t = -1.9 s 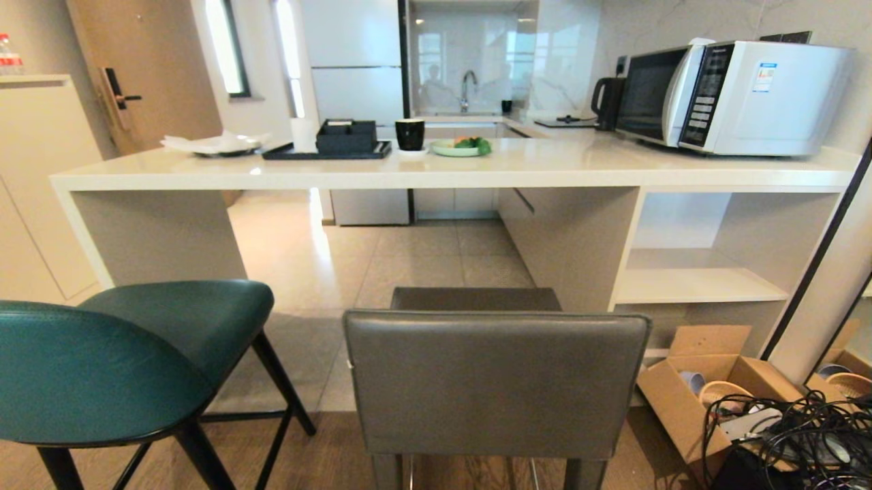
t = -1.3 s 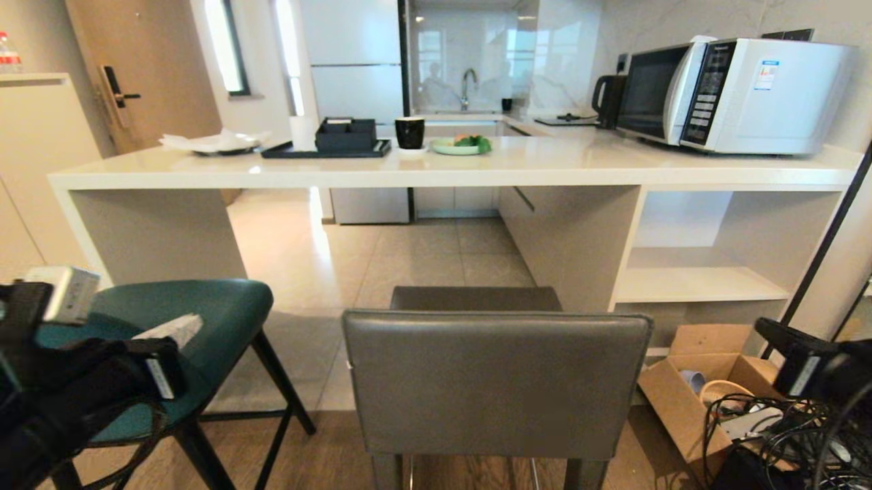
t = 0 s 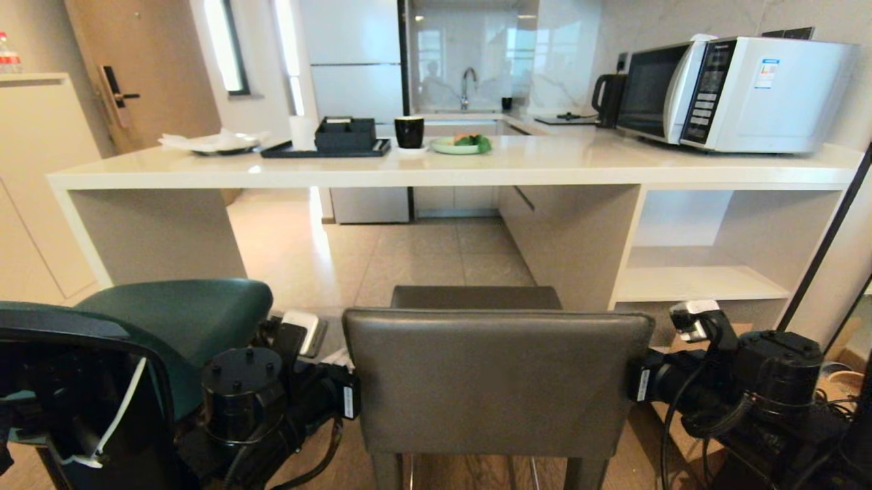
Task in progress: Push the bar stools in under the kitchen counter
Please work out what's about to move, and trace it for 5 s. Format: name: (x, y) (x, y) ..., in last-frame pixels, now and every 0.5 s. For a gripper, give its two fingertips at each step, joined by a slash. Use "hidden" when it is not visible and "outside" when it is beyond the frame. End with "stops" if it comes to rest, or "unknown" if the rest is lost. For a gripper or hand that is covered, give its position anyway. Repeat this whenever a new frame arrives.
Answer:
gray leather bar stool: (493, 395) (486, 377) (489, 367) (495, 364) (495, 360) (497, 361) (507, 360) stops
teal leather bar stool: (134, 381) (134, 381) (134, 381) (134, 381) (134, 381) (134, 381) (134, 381) (134, 381) (124, 389) (112, 407) (101, 425)
robot's left gripper: (368, 338)/(370, 339) (387, 331)/(389, 331) (397, 322)/(398, 322) (402, 294)/(404, 294) (389, 274)/(391, 274) (396, 306)/(398, 307) (429, 320)/(430, 320) (407, 307)/(409, 308) (404, 310)/(406, 311) (407, 311)/(409, 311) (414, 307)/(415, 308)
robot's right gripper: (614, 321)/(615, 321) (583, 276)/(584, 276) (579, 275)/(580, 274) (596, 279)/(597, 279) (594, 281)/(595, 280) (590, 285)/(591, 285) (598, 286)/(599, 286) (586, 289)/(587, 289) (588, 289)/(589, 289) (588, 286)/(589, 286) (597, 282)/(598, 281)

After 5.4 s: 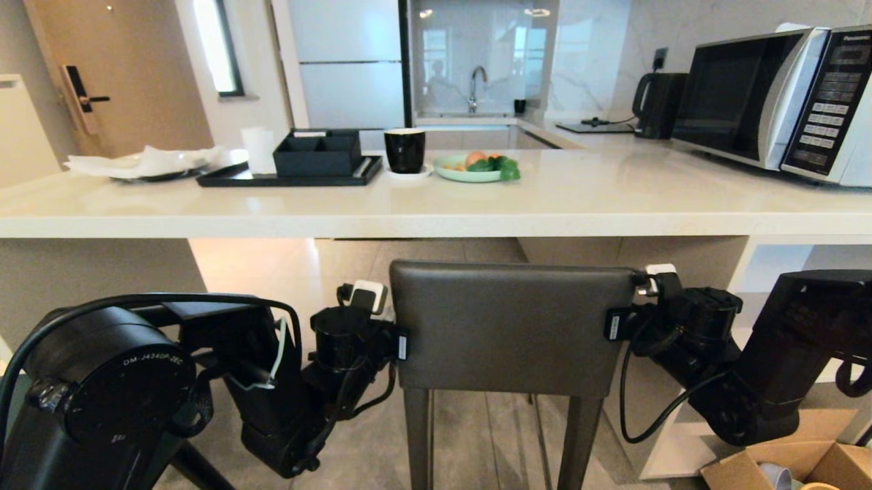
robot's left gripper: (415, 305)/(417, 306) (416, 309)/(418, 309) (386, 313)/(388, 314) (352, 313)/(354, 313) (232, 278)/(235, 278) outside outside outside outside outside outside
robot's right gripper: (597, 282)/(598, 282) (598, 285)/(600, 285) (620, 286)/(621, 286) (666, 285)/(667, 285) (766, 257)/(768, 257) outside outside outside outside outside outside

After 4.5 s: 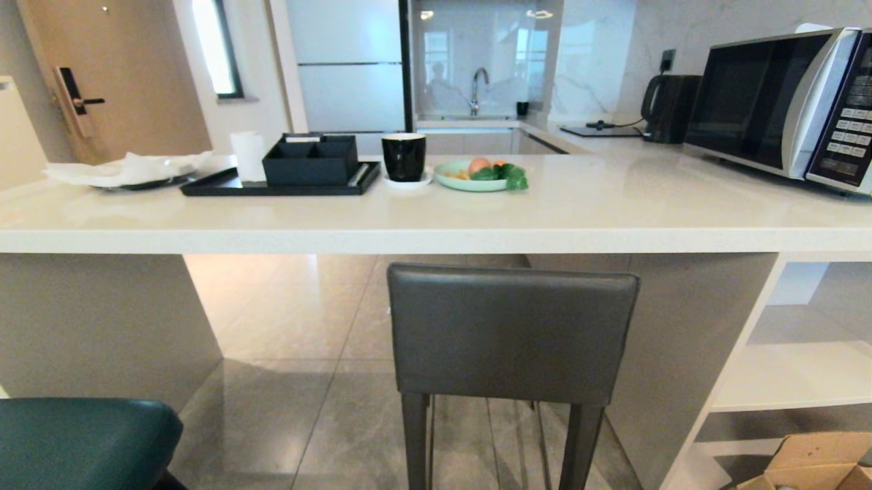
gray leather bar stool: (510, 359) (509, 359) (504, 351) (491, 328) (483, 305) (476, 283) (477, 282) (494, 282) (529, 282) (562, 282) (595, 280)
teal leather bar stool: (82, 449) (82, 449) (87, 441) (102, 421) (117, 403) (130, 385) (133, 382) (142, 382) (168, 383) (201, 384) (245, 385)

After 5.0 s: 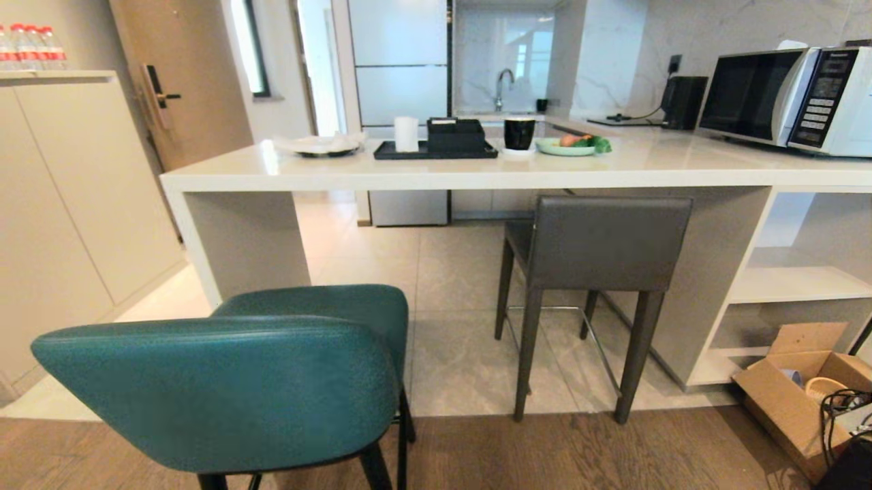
gray leather bar stool: (595, 280) (627, 280) (655, 279) stops
teal leather bar stool: (245, 385) (311, 387) (380, 387) (379, 387) (378, 387) (377, 387) (377, 387) (379, 386) (395, 375) (398, 364) (419, 359)
robot's left gripper: outside outside outside outside (1, 486)/(5, 486) (136, 349)/(139, 349) (207, 345)/(209, 344) (242, 348)/(244, 348) (283, 345)/(285, 345) (310, 352)/(312, 352) (326, 327)/(327, 327)
robot's right gripper: outside outside outside outside outside (741, 283)/(743, 283) (597, 295)/(598, 295) (552, 305)/(554, 305) (524, 289)/(525, 289) (513, 276)/(514, 276) (531, 279)/(532, 279)

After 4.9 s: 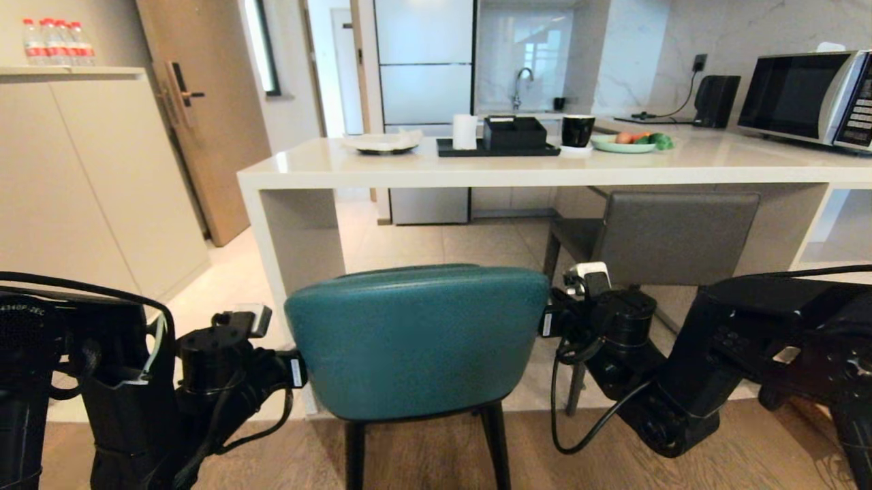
gray leather bar stool: (654, 279) (654, 279) (654, 279) (654, 279) (654, 279) (655, 280) (659, 282) (663, 285) (679, 297) (705, 317) (728, 337)
teal leather bar stool: (418, 359) (424, 353) (425, 347) (422, 342) (424, 339) stops
robot's left gripper: (325, 328)/(326, 329) (332, 311)/(334, 311) (333, 298)/(335, 298) (337, 302)/(339, 302) (342, 296)/(344, 296) (342, 293)/(344, 293) (334, 296)/(336, 296) (331, 293)/(333, 293) (336, 290)/(338, 290) stops
robot's right gripper: (531, 279)/(532, 279) (537, 276)/(538, 276) (535, 272)/(536, 272) (526, 259)/(527, 259) (526, 264)/(527, 263) (528, 262)/(529, 262) stops

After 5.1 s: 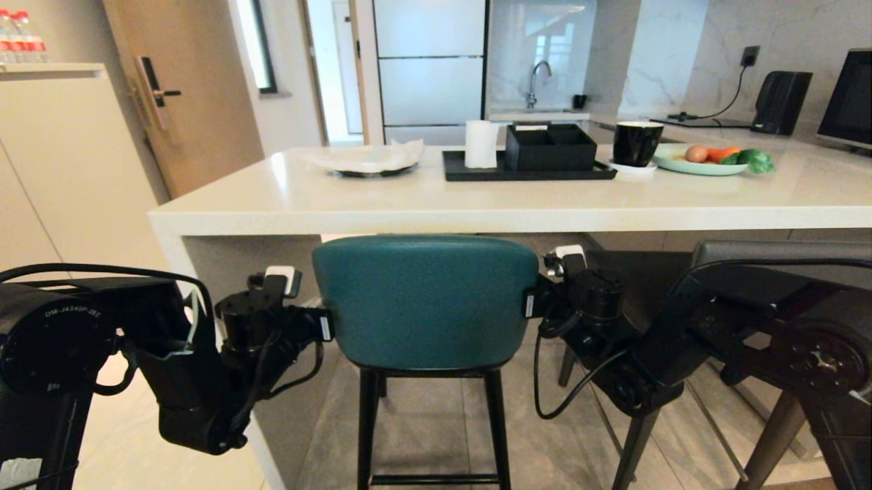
robot's left gripper: (338, 283)/(339, 283) (321, 297)/(323, 297) (281, 320)/(283, 320) (199, 316)/(202, 316) (35, 363)/(39, 362) outside outside outside outside stops
robot's right gripper: (528, 255)/(529, 255) (542, 256)/(543, 256) (583, 269)/(584, 269) (690, 269)/(691, 269) outside outside outside outside outside stops

